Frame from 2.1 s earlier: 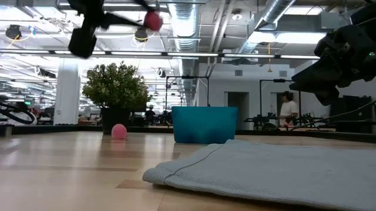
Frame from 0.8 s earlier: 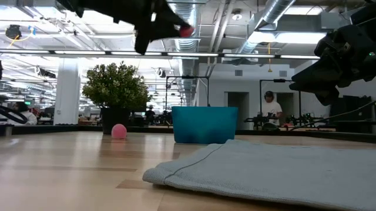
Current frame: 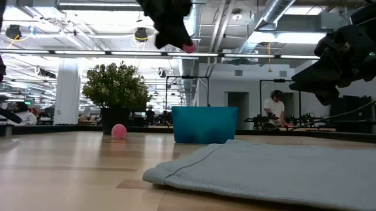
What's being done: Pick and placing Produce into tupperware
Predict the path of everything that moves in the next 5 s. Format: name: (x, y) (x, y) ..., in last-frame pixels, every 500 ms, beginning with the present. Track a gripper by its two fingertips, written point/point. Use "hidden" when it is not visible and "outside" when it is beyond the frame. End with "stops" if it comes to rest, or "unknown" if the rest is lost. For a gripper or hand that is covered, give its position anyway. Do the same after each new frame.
pink round toy fruit: (189, 47) (194, 82) (194, 100) hidden hidden hidden hidden hidden hidden hidden hidden
pink round toy fruit: (119, 132) (119, 132) (119, 132) (119, 132) (119, 132) (119, 132) (119, 132) (119, 132) (119, 132) (119, 132) (128, 115)
robot's left gripper: (188, 50)/(190, 46) (195, 86)/(196, 83) (194, 101)/(196, 100) (190, 96)/(191, 99) (173, 78)/(169, 78) (140, 60)/(137, 55) (120, 93)/(117, 91) (121, 108)/(120, 107) (123, 130)/(122, 131) (122, 136)/(121, 137) (129, 126)/(129, 125)

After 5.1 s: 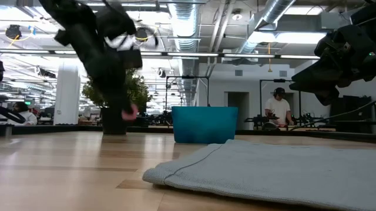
pink round toy fruit: (129, 112) (136, 32) (140, 19) (143, 52) (140, 27) (132, 19) hidden hidden (180, 49) (183, 62) (188, 85)
robot's left gripper: (131, 119)/(131, 117) (141, 38)/(138, 37) (145, 17)/(142, 25) (150, 58)/(144, 66) (145, 25)/(146, 30) (136, 24)/(142, 20) outside outside (181, 37)/(184, 29) (182, 79)/(185, 75) (195, 100)/(197, 97)

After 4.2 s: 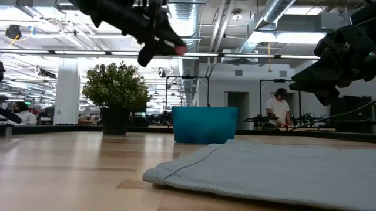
pink round toy fruit: (180, 49) (185, 72) (191, 95) hidden hidden hidden hidden hidden hidden hidden hidden
robot's left gripper: (183, 51)/(185, 44) (193, 84)/(196, 81) (192, 107)/(195, 105) (198, 105)/(203, 101) (221, 68)/(226, 56) outside outside outside outside (97, 67)/(87, 52) (94, 16)/outside
robot's right gripper: (292, 81)/(290, 88) (292, 81)/(290, 88) (292, 81)/(290, 88) (292, 81)/(290, 88) (292, 81)/(290, 88) (292, 81)/(290, 88) (295, 44)/(288, 54) (308, 12)/(296, 23) (323, 11)/(306, 22) (309, 31)/(296, 40) (309, 21)/(294, 28)

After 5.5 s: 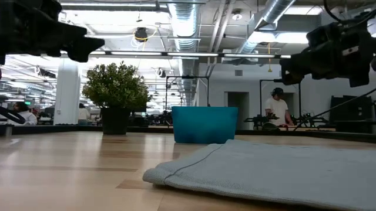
robot's left gripper: (103, 42)/(86, 33) (103, 71)/(93, 58) (108, 54)/(99, 40) (108, 57)/(99, 46) (104, 75)/(94, 68) (104, 76)/(94, 68) (104, 75)/(94, 68) (104, 75)/(94, 68) (104, 75)/(94, 68) (96, 43)/(77, 38) (97, 47)/(79, 36)
robot's right gripper: (291, 58)/(280, 63) (273, 65)/(267, 71) (265, 69)/(263, 71) (266, 79)/(264, 81) (285, 76)/(279, 79) (322, 43)/(307, 48) (308, 43)/(298, 51) (306, 46)/(297, 50) stops

